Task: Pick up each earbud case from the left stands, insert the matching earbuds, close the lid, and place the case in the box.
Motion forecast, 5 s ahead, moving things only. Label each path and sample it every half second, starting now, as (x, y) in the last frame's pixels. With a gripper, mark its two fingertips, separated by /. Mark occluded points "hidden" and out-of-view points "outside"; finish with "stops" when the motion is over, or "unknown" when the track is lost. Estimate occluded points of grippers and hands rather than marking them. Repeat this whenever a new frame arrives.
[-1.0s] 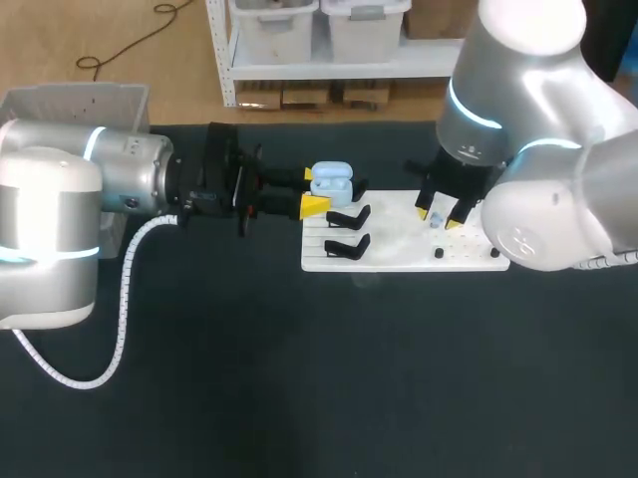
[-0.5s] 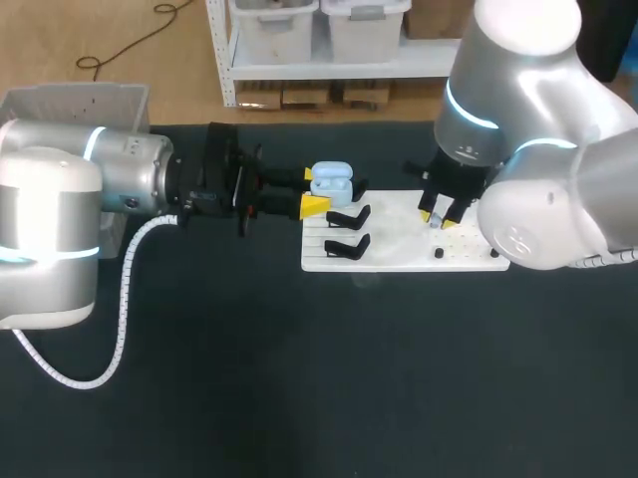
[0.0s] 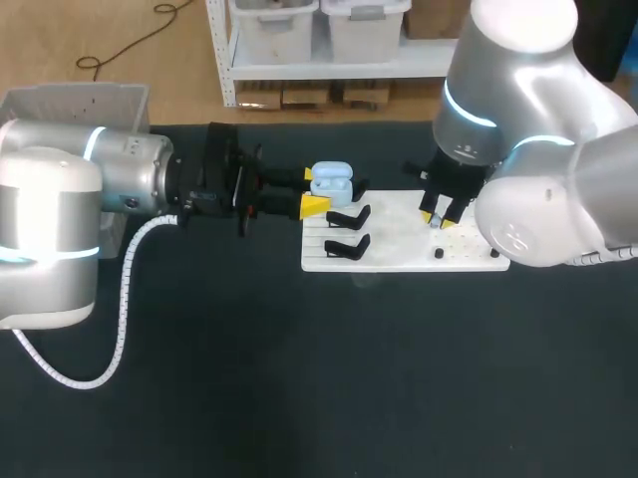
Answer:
light blue earbud: (436, 220) (441, 198) (446, 176) (427, 151) (374, 154) (338, 160) (333, 167) (328, 170) (325, 173) stops
robot's right gripper: (432, 222)/(443, 226) (438, 212)/(448, 216) (443, 178)/(454, 182) (418, 154)/(430, 156) (369, 157)/(381, 157) (333, 164)/(345, 161) (328, 172)/(340, 169) (323, 173)/(335, 170) (319, 181)/(332, 178) stops

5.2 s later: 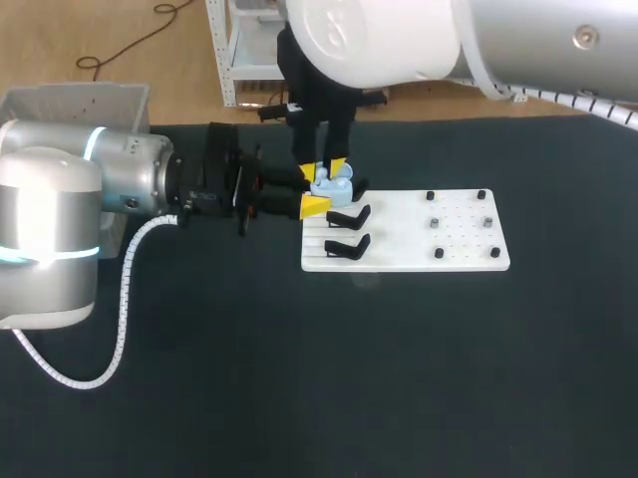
light blue earbud case: (331, 185) (331, 185) (331, 185) (331, 185) (331, 185) (331, 185) (332, 185) (331, 188) (327, 184) (302, 158) (280, 136)
robot's left gripper: (331, 187)/(329, 200) (330, 187)/(329, 200) (330, 187)/(329, 200) (331, 187)/(330, 200) (331, 187)/(330, 200) (331, 187)/(330, 200) (331, 187)/(330, 200) (331, 187)/(330, 200) (331, 187)/(329, 200) (305, 159)/(305, 171) (240, 122)/(244, 132)
robot's right gripper: (315, 179)/(327, 176) (315, 181)/(327, 179) (314, 183)/(326, 181) (292, 181)/(339, 173) (305, 129)/(376, 132) (338, 126)/(402, 144) (335, 159)/(400, 173) (333, 167)/(401, 178) (349, 128)/(419, 138) (409, 158)/(477, 166) (414, 164)/(481, 171)

